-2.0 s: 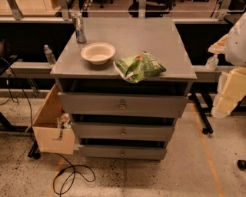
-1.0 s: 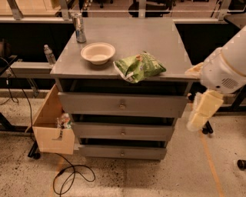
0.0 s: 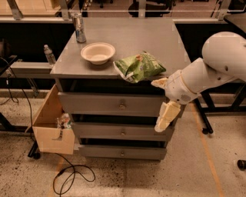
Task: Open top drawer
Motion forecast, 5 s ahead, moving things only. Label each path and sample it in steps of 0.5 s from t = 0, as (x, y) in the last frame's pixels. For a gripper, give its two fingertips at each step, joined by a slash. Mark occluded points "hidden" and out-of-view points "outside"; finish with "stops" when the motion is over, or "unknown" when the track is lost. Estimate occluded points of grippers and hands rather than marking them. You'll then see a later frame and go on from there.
robot gripper with yellow fingers: (151, 83)/(158, 130) (151, 85)/(158, 131) (149, 88)/(157, 130) (146, 88)/(155, 128) (144, 88)/(153, 127) (143, 89)/(152, 127) (141, 90)/(150, 127) (142, 90)/(148, 127) (143, 89)/(146, 126) (142, 87)/(143, 124) (143, 84)/(142, 122)

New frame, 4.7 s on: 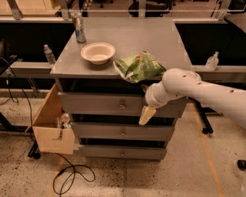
gray top drawer: (123, 98) (123, 98) (123, 98) (123, 98) (123, 98) (123, 99) (123, 100) (123, 101) (123, 103) (123, 104) (123, 105)
robot gripper with yellow fingers: (142, 86)/(142, 124) (143, 83)/(142, 121) (143, 84)/(142, 119) (141, 88)/(141, 117) (140, 91)/(140, 114) (140, 93)/(139, 109) (140, 94)/(139, 109) (140, 96)/(139, 111) (141, 100)/(140, 115) (141, 102)/(141, 116) (142, 104)/(142, 117)

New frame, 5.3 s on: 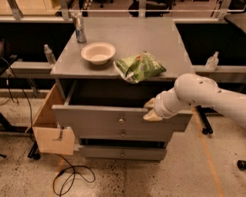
robot gripper with yellow fingers: (144, 107)/(144, 118) (144, 107)/(144, 118) (144, 111)/(145, 122) (144, 111)/(145, 122) (144, 111)/(145, 122) (144, 111)/(145, 122) (144, 111)/(145, 122) (144, 111)/(144, 122) (145, 110)/(145, 134) (148, 99)/(149, 143) (150, 95)/(151, 140)

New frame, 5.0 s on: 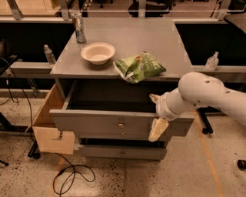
gray top drawer: (122, 109) (122, 109) (122, 109) (122, 109) (122, 109) (122, 109) (122, 109) (122, 109) (121, 110) (121, 114) (121, 118)
robot gripper with yellow fingers: (150, 95)/(151, 140) (151, 93)/(153, 130) (151, 95)/(152, 116) (152, 97)/(152, 101) (151, 95)/(151, 99) (150, 99)/(151, 103) (150, 103)/(151, 107) (150, 106)/(151, 110) (151, 111)/(153, 115) (154, 118)/(155, 122) (156, 125)/(157, 129)

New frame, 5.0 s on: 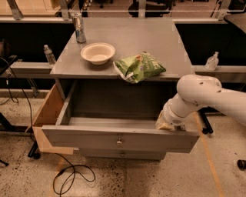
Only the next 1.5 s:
gray top drawer: (121, 118) (120, 121) (120, 124) (120, 126)
robot gripper with yellow fingers: (156, 125)/(157, 129) (156, 132)/(158, 136) (156, 134)/(158, 138) (157, 134)/(159, 138)

